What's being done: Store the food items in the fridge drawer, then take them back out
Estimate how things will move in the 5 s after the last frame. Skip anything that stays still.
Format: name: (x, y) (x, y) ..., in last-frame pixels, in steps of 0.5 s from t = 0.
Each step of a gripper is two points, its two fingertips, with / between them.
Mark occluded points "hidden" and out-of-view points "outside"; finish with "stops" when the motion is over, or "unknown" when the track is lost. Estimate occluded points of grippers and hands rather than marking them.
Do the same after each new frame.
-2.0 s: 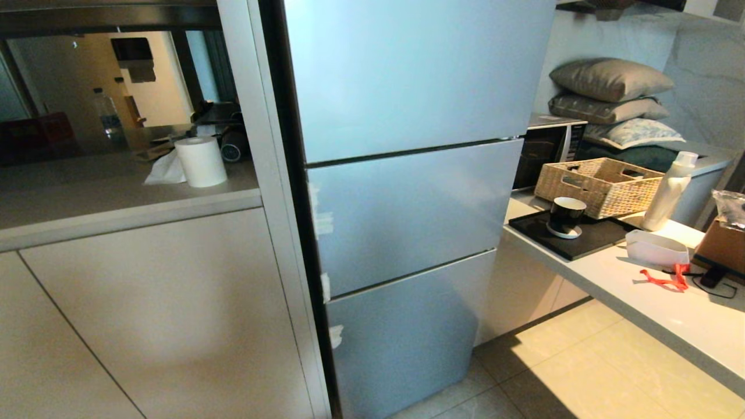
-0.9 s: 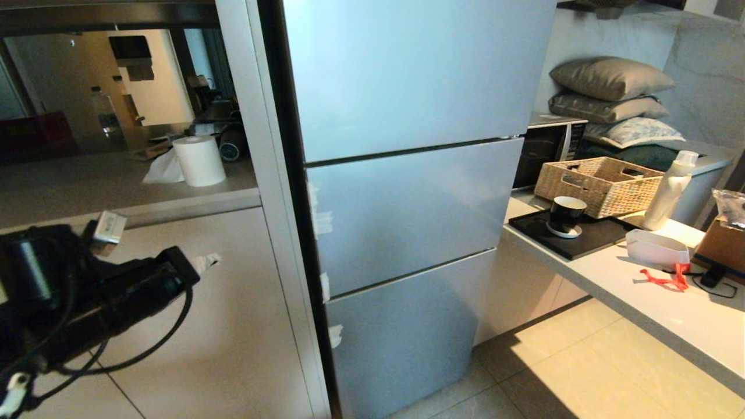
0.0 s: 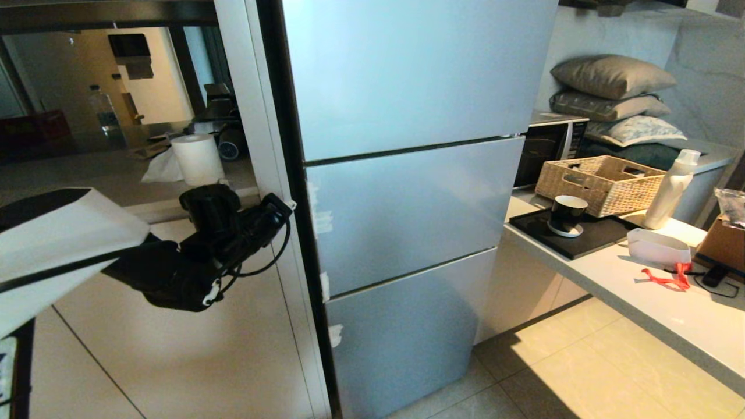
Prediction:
robot's left gripper: (288, 199)/(288, 198) (295, 185)/(296, 184) (302, 187)/(303, 186) (313, 191)/(314, 190) (317, 197)/(317, 196) (302, 195)/(303, 194) (285, 182)/(286, 181) (293, 186)/(294, 185) (303, 187)/(303, 186) (309, 189)/(310, 189) (315, 193)/(316, 193)

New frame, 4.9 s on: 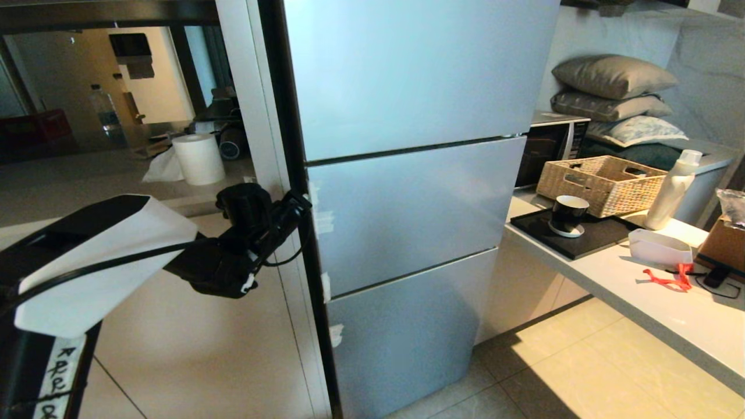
silver fridge door: (417, 213) (418, 215) (419, 218) (424, 225) (442, 236) (521, 253) (592, 266) (618, 251) (617, 255) (614, 258) (611, 260)
robot's left gripper: (314, 194)/(315, 193) (318, 195)/(319, 194) (316, 198)/(317, 198) (327, 216)/(327, 215) (349, 238)/(350, 238) (341, 250)/(342, 249) (235, 212)/(237, 212) outside outside outside outside

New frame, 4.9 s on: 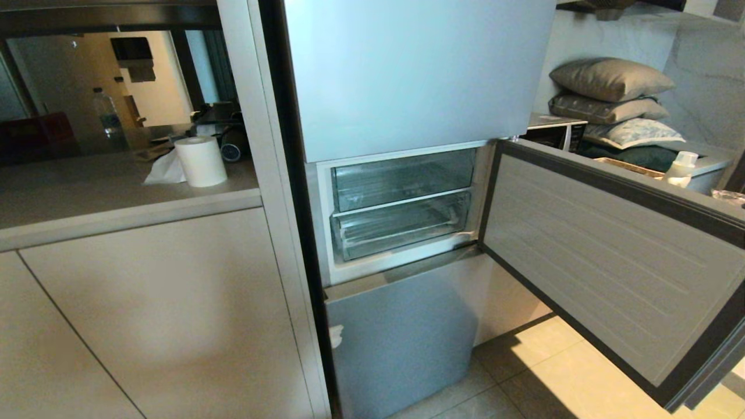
silver fridge door: (611, 260) (615, 261) (680, 279) (714, 274) (718, 255) (716, 231) stops
clear plastic fridge drawer: (402, 225) (406, 225) (475, 229) (529, 235) (538, 224) (543, 210) stops
robot's right gripper: outside outside outside outside outside outside outside outside outside (577, 224)/(601, 226) (504, 208)/(542, 210)

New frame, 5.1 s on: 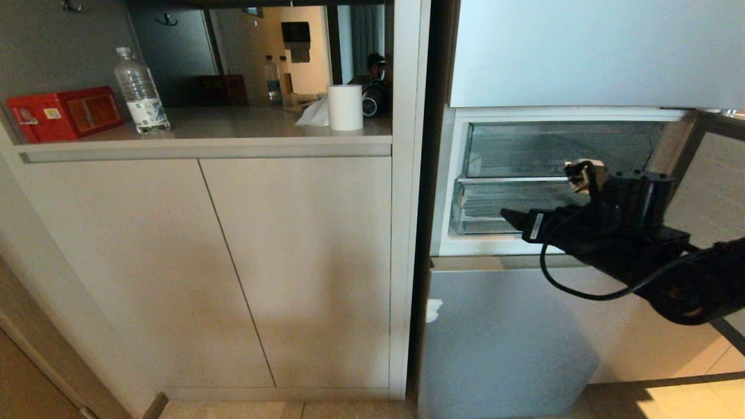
robot's right gripper: (500, 206)/(539, 209) (466, 205)/(508, 208) (454, 205)/(495, 208) (452, 195)/(493, 198) (452, 190)/(492, 194) (455, 190)/(495, 194) (453, 190)/(492, 194) (451, 192)/(491, 195) (459, 194)/(477, 195) (464, 193)/(465, 193) (464, 199)/(466, 199)

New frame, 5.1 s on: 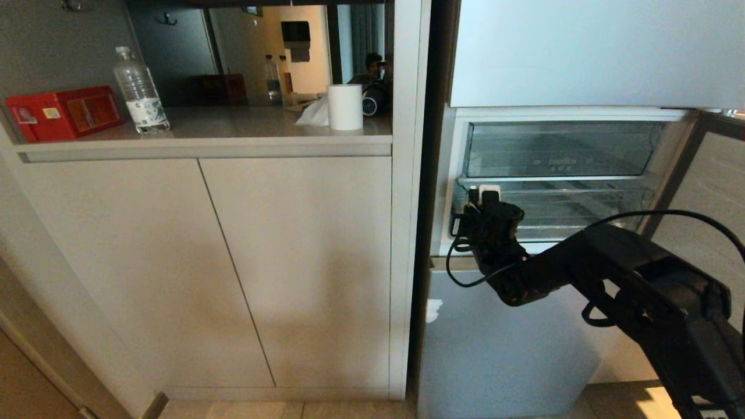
clear plastic fridge drawer: (549, 211) (555, 215) (560, 220) (560, 220) (560, 220) (560, 220) (560, 220) (561, 221) (573, 232) (586, 245) (587, 246)
robot's right gripper: (464, 203)/(466, 203) (468, 214)/(470, 214) (464, 223)/(488, 223) (491, 220)/(519, 222) (538, 185)/(539, 185) (527, 185)/(528, 185) (522, 192)/(523, 192) (526, 200)/(527, 200) (538, 208)/(539, 209) (546, 211)/(548, 212) (566, 194)/(567, 194)

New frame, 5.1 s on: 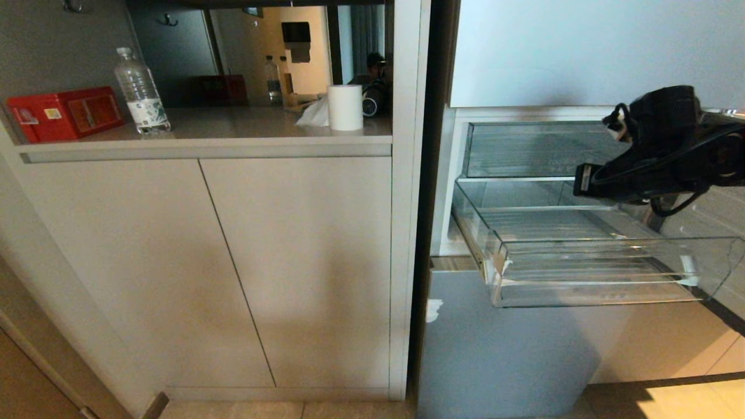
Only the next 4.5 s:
silver fridge door: (717, 215) (717, 215) (717, 215) (717, 215) (705, 217) (651, 215) (579, 204) (549, 202) (547, 212) (540, 229)
clear plastic fridge drawer: (587, 246) (587, 246) (587, 246) (587, 246) (556, 241) (468, 232) (384, 230) (355, 234) (358, 244) (359, 260)
robot's right gripper: (570, 187)/(571, 187) (657, 165)/(659, 165) outside outside stops

